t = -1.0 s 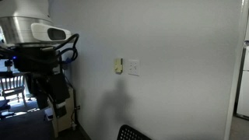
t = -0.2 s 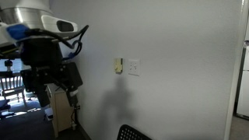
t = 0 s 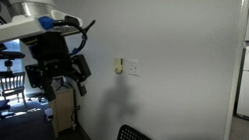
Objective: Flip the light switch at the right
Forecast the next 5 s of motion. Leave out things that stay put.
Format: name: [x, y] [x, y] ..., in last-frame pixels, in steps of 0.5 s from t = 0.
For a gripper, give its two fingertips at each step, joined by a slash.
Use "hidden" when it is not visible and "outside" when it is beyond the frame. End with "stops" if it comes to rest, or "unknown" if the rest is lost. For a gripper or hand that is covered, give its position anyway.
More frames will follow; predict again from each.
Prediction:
gripper: [83, 94]/[54, 99] [90, 86]/[61, 93] [104, 70]/[83, 79] [106, 69]/[87, 78] [107, 70]/[90, 79] [120, 70]/[109, 78] [126, 69]/[116, 77] [124, 71]/[116, 79] [128, 77]/[123, 85] [136, 65]/[131, 74] [135, 64]/[131, 72]

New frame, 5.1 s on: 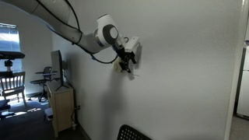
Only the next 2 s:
gripper: [135, 64]/[130, 72] [135, 66]/[130, 74] [134, 70]/[128, 78] [133, 72]/[126, 79] [126, 71]/[117, 76]

